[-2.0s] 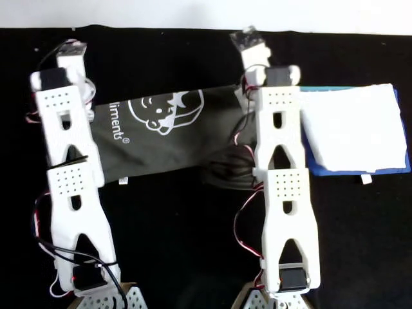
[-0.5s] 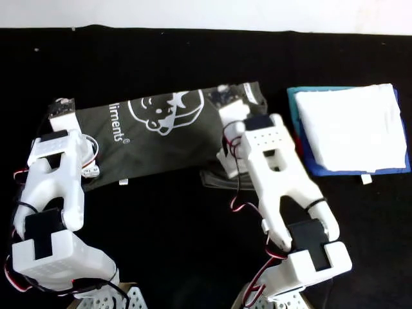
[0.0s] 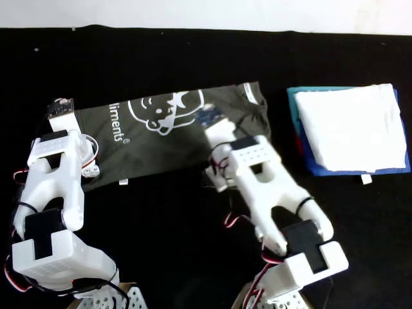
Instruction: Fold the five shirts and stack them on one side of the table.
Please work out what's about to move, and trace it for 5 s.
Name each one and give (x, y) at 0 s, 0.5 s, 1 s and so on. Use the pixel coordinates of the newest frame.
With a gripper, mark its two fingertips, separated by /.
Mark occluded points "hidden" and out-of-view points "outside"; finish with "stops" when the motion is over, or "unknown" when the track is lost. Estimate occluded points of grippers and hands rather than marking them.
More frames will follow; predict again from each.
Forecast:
dark green printed shirt: (171, 136) (171, 136) (171, 136) (171, 136) (171, 136) (170, 135) (169, 133) (166, 132) stops
right gripper: (219, 178)/(232, 172) (214, 172)/(227, 164) (207, 178)/(221, 171) (213, 178)/(224, 172) (219, 177)/(227, 173) (228, 167)/(234, 164) (240, 145)/(246, 142) (236, 117)/(242, 116) (232, 94)/(244, 92) (211, 118)/(223, 114) (209, 116)/(220, 112)

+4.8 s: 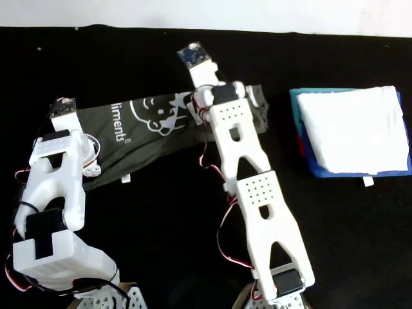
dark green printed shirt: (164, 131) (164, 131) (164, 131) (164, 131) (164, 131) (164, 131) (164, 131) (164, 131) (164, 131) (139, 138) (107, 147)
left gripper: (88, 151)/(80, 153) (88, 151)/(80, 153) (88, 151)/(80, 153) (82, 148)/(71, 152) (77, 144)/(62, 151) (80, 141)/(62, 150) (80, 142)/(66, 148) (79, 143)/(69, 146) (79, 142)/(72, 144) (51, 153)/(46, 155) (23, 155)/(18, 158)
right gripper: (199, 117)/(210, 113) (224, 115)/(234, 112) (248, 113)/(258, 111) (211, 127)/(221, 123) (170, 143)/(179, 137) (177, 149)/(186, 143) (188, 132)/(198, 126) (199, 115)/(211, 110) (216, 108)/(229, 103) (242, 119)/(255, 114) (257, 150)/(269, 146)

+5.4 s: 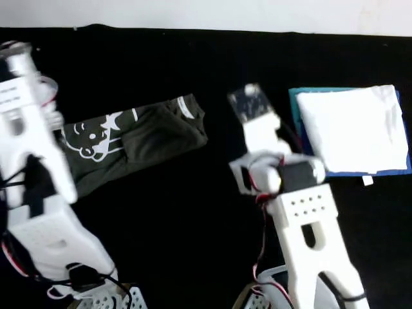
dark green printed shirt: (119, 142) (138, 138) (143, 137) (149, 136) (153, 136) (153, 136) (153, 135) stops
left gripper: (53, 124)/(48, 126) (130, 117)/(125, 117) (145, 111)/(140, 112) (159, 106)/(154, 106) (170, 105)/(165, 106) (162, 126)/(157, 125) (169, 106)/(164, 105) (175, 94)/(169, 94) (190, 100)/(180, 99) (193, 113)/(180, 110) (194, 120)/(181, 117)
right gripper: (250, 180)/(261, 176) (254, 203)/(263, 201) (253, 206)/(263, 204) (253, 209)/(262, 207) stops

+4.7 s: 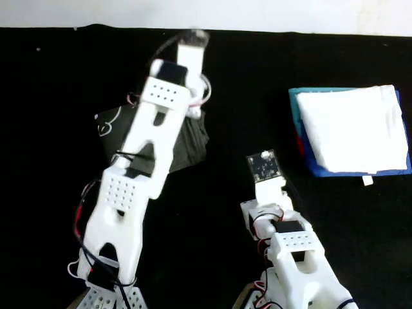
dark green printed shirt: (153, 135) (157, 133) (159, 131) stops
left gripper: (188, 120)/(176, 118) (197, 120)/(185, 117) (192, 121)/(179, 118) (153, 125)/(141, 124) (155, 159)/(145, 158) (136, 139)/(123, 139) (89, 170)/(80, 173) (94, 188)/(86, 192) stops
right gripper: (252, 212)/(262, 210) (252, 212)/(262, 210) (252, 212)/(262, 210) (252, 212)/(262, 210) (252, 212)/(262, 210) (252, 212)/(262, 210) (259, 190)/(269, 188) (239, 158)/(252, 155) (188, 124)/(209, 121) (175, 127)/(203, 123) (187, 129)/(200, 127)

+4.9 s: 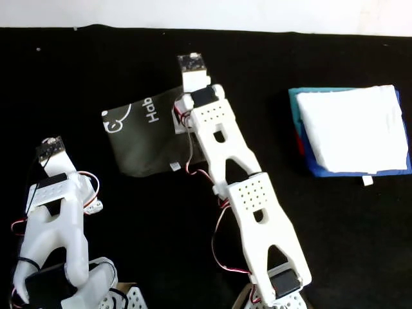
dark green printed shirt: (160, 131) (169, 133) (207, 126) (264, 113) (326, 110) (340, 109) (332, 100) (349, 132) stops
right gripper: (185, 129)/(200, 127) (195, 131)/(204, 129) (223, 120)/(230, 119) (264, 102)/(271, 101) (326, 101)/(333, 101) (344, 101)/(351, 101) (350, 101)/(358, 101) (376, 119)/(382, 119) (376, 125)/(383, 125) (382, 121)/(388, 122) (387, 117)/(393, 120)

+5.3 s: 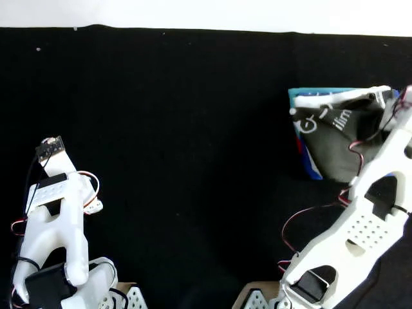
right gripper: (384, 126)/(390, 129) (387, 121)/(393, 125) (390, 117)/(396, 120) (388, 119)/(394, 124) (391, 119)/(399, 125) (383, 124)/(395, 132) (373, 131)/(388, 140) (370, 136)/(384, 144) (372, 127)/(382, 133) (371, 100)/(378, 103) (371, 96)/(378, 99)

